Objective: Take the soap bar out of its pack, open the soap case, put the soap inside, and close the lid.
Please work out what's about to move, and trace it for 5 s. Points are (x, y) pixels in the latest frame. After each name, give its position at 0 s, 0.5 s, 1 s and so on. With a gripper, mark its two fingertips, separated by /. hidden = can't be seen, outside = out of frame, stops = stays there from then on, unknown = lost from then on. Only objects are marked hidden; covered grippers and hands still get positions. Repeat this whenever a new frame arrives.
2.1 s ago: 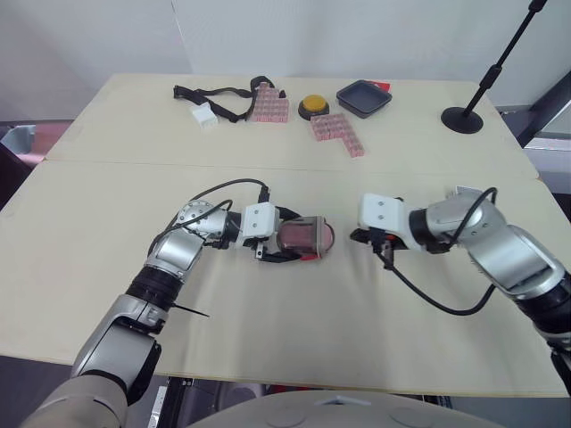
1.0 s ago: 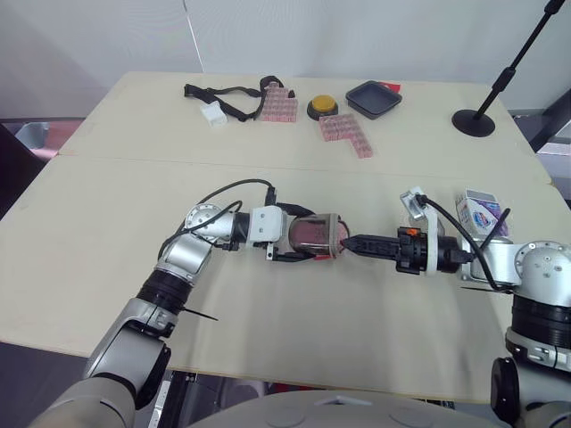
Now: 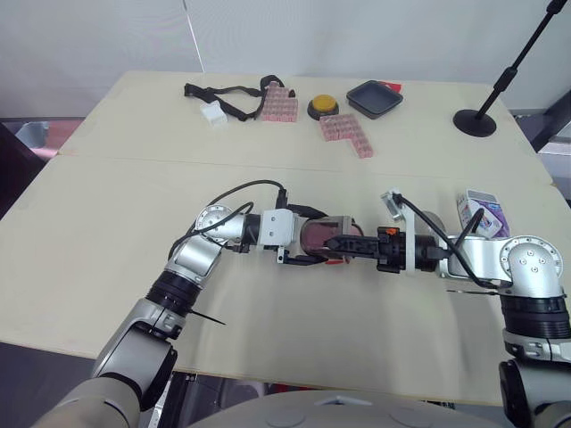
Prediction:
translucent grey soap case: (327, 238) (329, 239) (338, 237) (359, 233) (373, 230) (362, 232) (357, 231) (359, 230) (363, 229) (364, 229) (359, 236)
pink soap bar: (329, 237) (331, 238) (341, 236) (363, 233) (377, 229) (367, 230) (363, 229) (365, 228) (368, 226) (368, 226) (361, 234)
left gripper: (328, 216)/(328, 259) (331, 216)/(330, 259) (323, 208)/(323, 251) (313, 197)/(316, 237) (352, 206)/(355, 249) (359, 206)/(360, 248) (363, 206)/(365, 249) (363, 206)/(365, 248) (362, 214)/(363, 238) (362, 214)/(363, 238) (353, 220)/(356, 245)
right gripper: (329, 249)/(324, 243) (332, 249)/(326, 243) (343, 242)/(336, 245) (369, 226)/(360, 246) (381, 223)/(383, 243) (370, 223)/(371, 245) (364, 223)/(366, 246) (367, 221)/(368, 243) (368, 221)/(369, 243) (368, 221)/(369, 243) (373, 217)/(373, 253)

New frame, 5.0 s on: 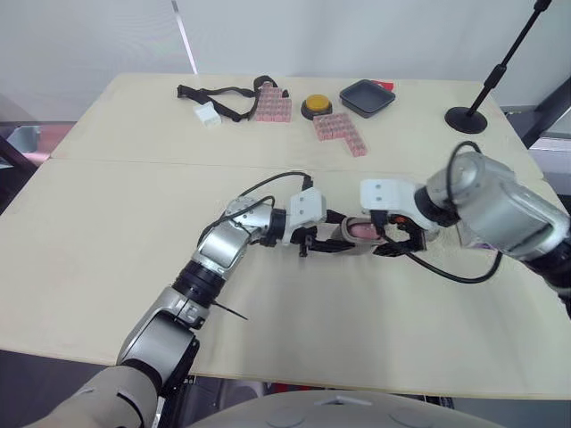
translucent grey soap case: (359, 236) (328, 239) (320, 239) (323, 241) (326, 248) (334, 247) (339, 245) stops
pink soap bar: (361, 234) (329, 235) (320, 236) (323, 237) (327, 244) (334, 243) (339, 242) stops
left gripper: (353, 220)/(356, 245) (318, 224)/(324, 249) (309, 226)/(317, 251) (313, 227)/(319, 252) (316, 232)/(322, 259) (324, 232)/(329, 259) (328, 231)/(334, 258) (329, 231)/(336, 258) stops
right gripper: (373, 217)/(373, 253) (380, 229)/(373, 268) (400, 239)/(383, 273) (440, 236)/(415, 264) (477, 218)/(445, 240) (460, 208)/(442, 220) (425, 215)/(418, 222) (415, 225)/(409, 233) (417, 231)/(410, 239) (417, 231)/(410, 240) (423, 227)/(414, 238)

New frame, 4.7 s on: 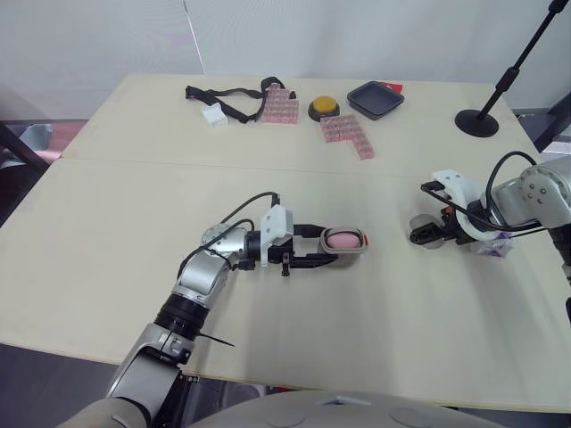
clear oval soap case lid: (427, 232) (426, 232) (391, 210) (356, 220) (348, 224) (345, 226) (342, 228) stops
right gripper: (417, 230)/(410, 239) (427, 226)/(418, 238) (395, 205)/(390, 226) (361, 208)/(363, 237) (353, 211)/(356, 241) (350, 213)/(353, 241) (347, 214)/(350, 242) (345, 216)/(347, 243) (348, 217)/(350, 245) (359, 218)/(362, 250) (370, 219)/(374, 255)

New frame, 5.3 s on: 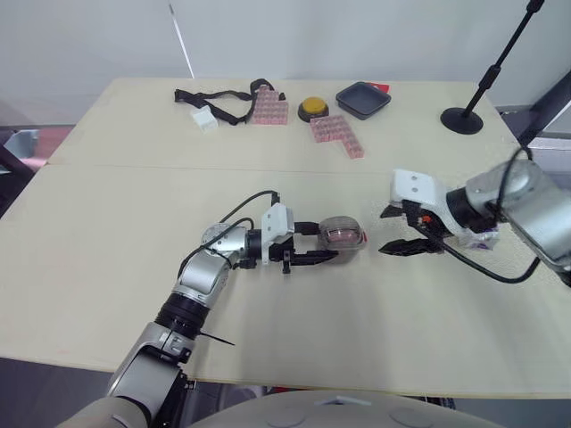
right gripper: (379, 217)/(378, 251) (391, 233)/(391, 235) (385, 178)/(385, 181) (333, 194)/(333, 197) (320, 213)/(321, 216) (324, 222)/(325, 224) (331, 223)/(332, 225) (338, 218)/(339, 221) (328, 203)/(329, 206) (315, 217)/(316, 220) (318, 222)/(319, 225)

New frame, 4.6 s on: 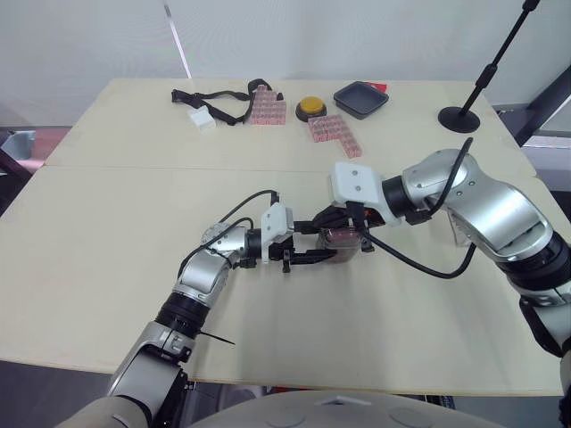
right gripper: (312, 221)/(313, 224) (319, 223)/(320, 225) (324, 225)/(325, 228) (326, 226)/(327, 229) (329, 225)/(329, 228) (331, 224)/(332, 227) (334, 200)/(333, 217) (342, 196)/(342, 236) (341, 205)/(342, 247) (338, 211)/(340, 251) (341, 215)/(341, 243)

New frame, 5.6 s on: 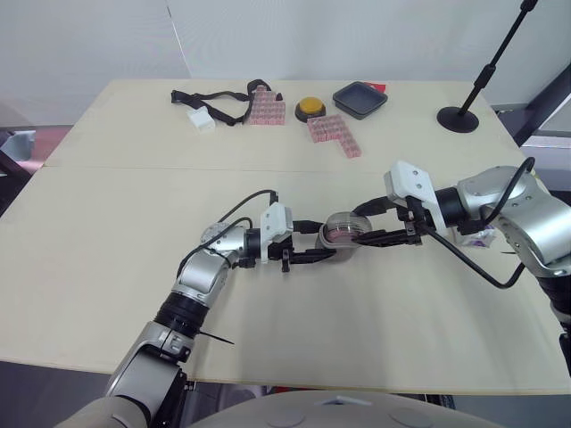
right gripper: (352, 212)/(352, 240) (348, 214)/(348, 243) (346, 215)/(346, 244) (347, 216)/(347, 245) (347, 215)/(347, 245) (350, 217)/(350, 250) (355, 220)/(354, 257) (363, 225)/(363, 258) (375, 234)/(376, 254) (382, 243)/(382, 246) (371, 238)/(372, 241)

